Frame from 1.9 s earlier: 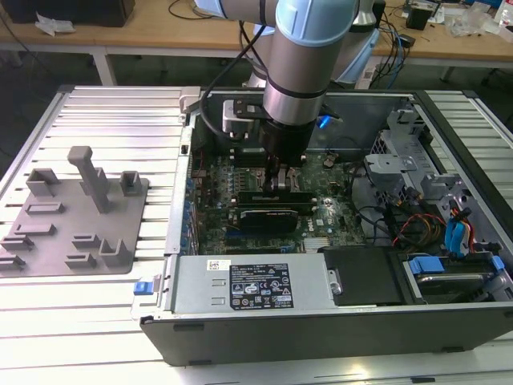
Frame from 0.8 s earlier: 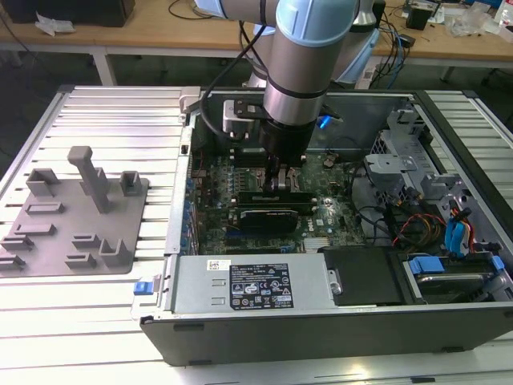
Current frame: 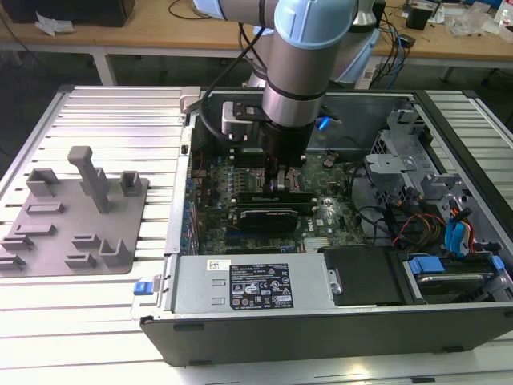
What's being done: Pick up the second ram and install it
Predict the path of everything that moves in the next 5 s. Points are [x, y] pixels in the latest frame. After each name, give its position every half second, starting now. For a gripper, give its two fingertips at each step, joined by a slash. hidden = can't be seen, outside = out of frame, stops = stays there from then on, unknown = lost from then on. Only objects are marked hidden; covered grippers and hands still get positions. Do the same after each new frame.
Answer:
gripper: [262, 206]/[262, 206] [261, 207]/[261, 207] [261, 207]/[261, 207] [261, 206]/[261, 209] [262, 199]/[262, 203] [267, 198]/[267, 201] [275, 198]/[275, 201] stops

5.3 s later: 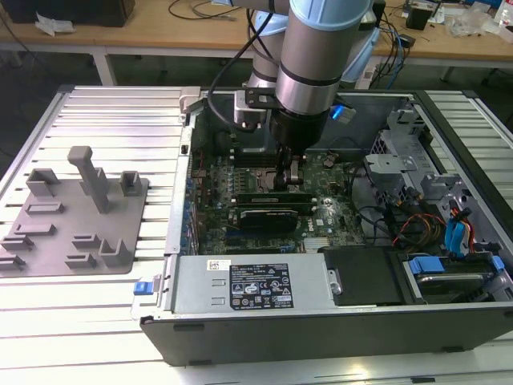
gripper: [273, 200]/[273, 200] [276, 199]/[276, 199] [286, 199]/[286, 199] [297, 199]/[297, 199] [307, 199]/[307, 199] [306, 201]/[306, 201] [305, 202]/[305, 202] stops

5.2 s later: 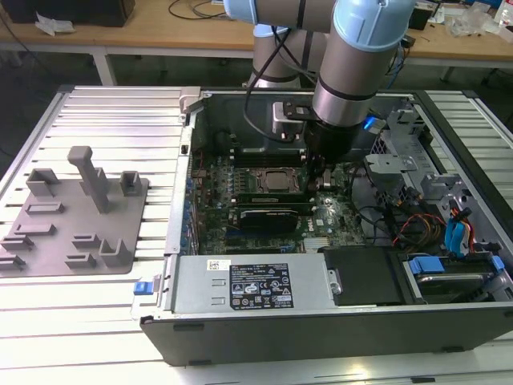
gripper: [302, 205]/[302, 205] [304, 199]/[304, 199] [305, 197]/[305, 197] [303, 197]/[303, 197] [295, 197]/[295, 197] [288, 197]/[288, 197] [280, 197]/[280, 197] [269, 197]/[269, 197] [263, 197]/[263, 197] [256, 199]/[256, 199] [254, 202]/[254, 202]

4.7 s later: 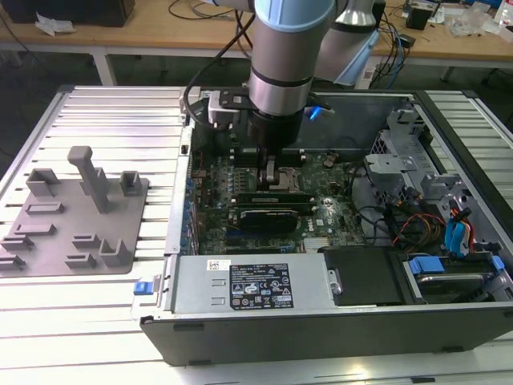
gripper: [255, 200]/[255, 200] [254, 202]/[254, 202] [253, 203]/[253, 203] [253, 205]/[253, 205] [253, 205]/[253, 205] [252, 206]/[252, 206] [252, 206]/[252, 206] [253, 202]/[253, 202] [254, 195]/[254, 195] [260, 195]/[260, 195] [272, 195]/[272, 195]

